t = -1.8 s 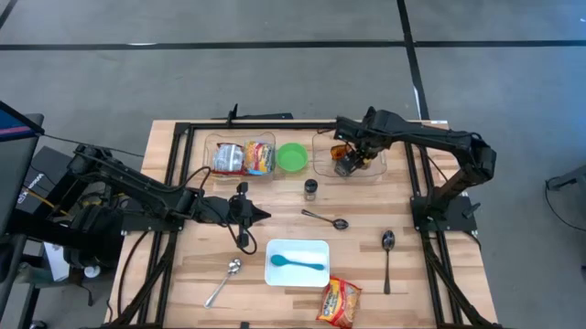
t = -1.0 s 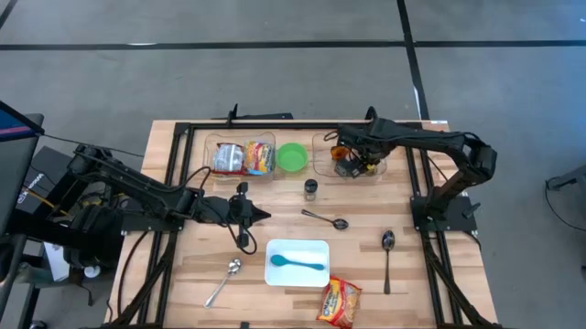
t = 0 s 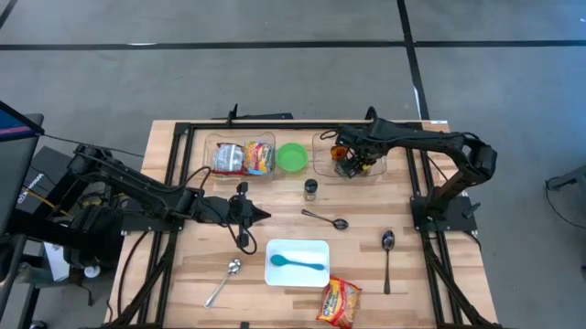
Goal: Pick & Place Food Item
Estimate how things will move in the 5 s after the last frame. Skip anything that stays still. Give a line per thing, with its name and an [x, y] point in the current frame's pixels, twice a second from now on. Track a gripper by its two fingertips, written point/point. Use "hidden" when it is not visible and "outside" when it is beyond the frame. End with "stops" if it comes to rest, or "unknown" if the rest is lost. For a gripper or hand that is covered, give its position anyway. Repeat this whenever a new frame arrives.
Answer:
robot's right gripper: [357, 166]/[369, 158] [358, 167]/[369, 158] [357, 167]/[368, 158] [357, 167]/[368, 158] [357, 167]/[369, 158] [361, 170]/[375, 159] [362, 168]/[375, 155] [360, 168]/[373, 154] [356, 182]/[366, 165] [358, 207]/[371, 192] [367, 232]/[382, 221]

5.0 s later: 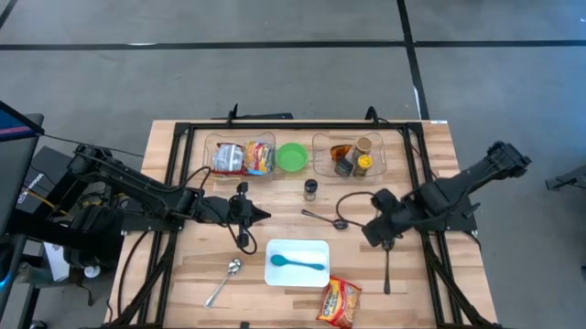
robot's right gripper: [367, 232]/[382, 221] [386, 252]/[406, 244] [377, 266]/[396, 259] [356, 279]/[372, 268] [355, 286]/[367, 271] [361, 263]/[378, 254] [362, 250]/[367, 248] [354, 256]/[356, 254] [376, 251]/[378, 250] [392, 247]/[395, 246] [389, 256]/[392, 255]

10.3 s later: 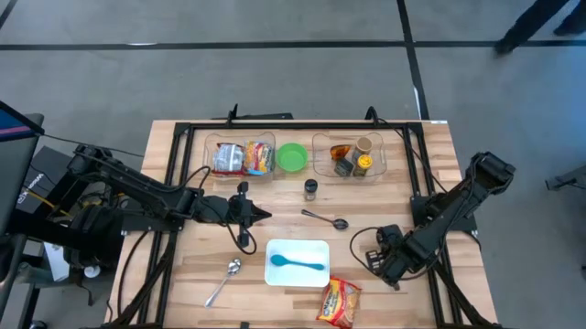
large black spoon: [387, 257] [368, 247] [355, 230] [341, 233] [327, 243] [317, 252] [317, 253] [313, 254] [312, 255] [306, 256] [297, 263]
robot's right gripper: [388, 258]/[389, 257] [362, 243]/[362, 243] [345, 216]/[346, 216] [325, 227]/[325, 226] [312, 238]/[312, 238] [304, 252]/[304, 251] stops

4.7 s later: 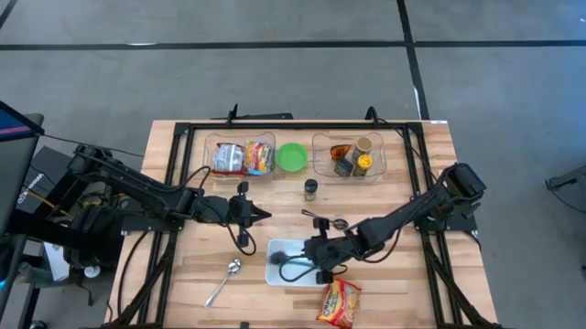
large black spoon: [301, 257] [295, 267] stops
robot's right gripper: [302, 253]/[302, 251] [301, 253]/[301, 253] [303, 249]/[303, 249] [316, 233]/[316, 232] [336, 219]/[336, 219] [352, 211]/[352, 210] [344, 212]/[344, 212] [327, 206]/[327, 206] [321, 203]/[321, 203] [311, 205]/[312, 204] [311, 201]/[314, 200]

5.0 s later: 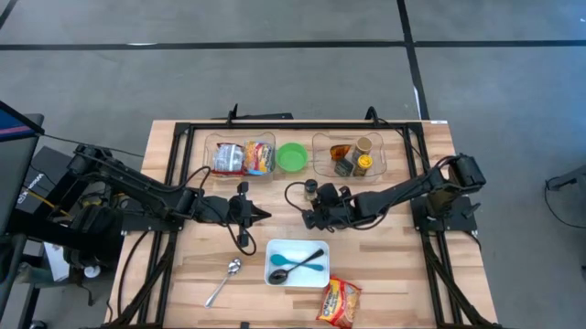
robot's right gripper: [311, 201]/[314, 200] [309, 200]/[318, 194] [308, 193]/[320, 187] [303, 189]/[315, 182] stops

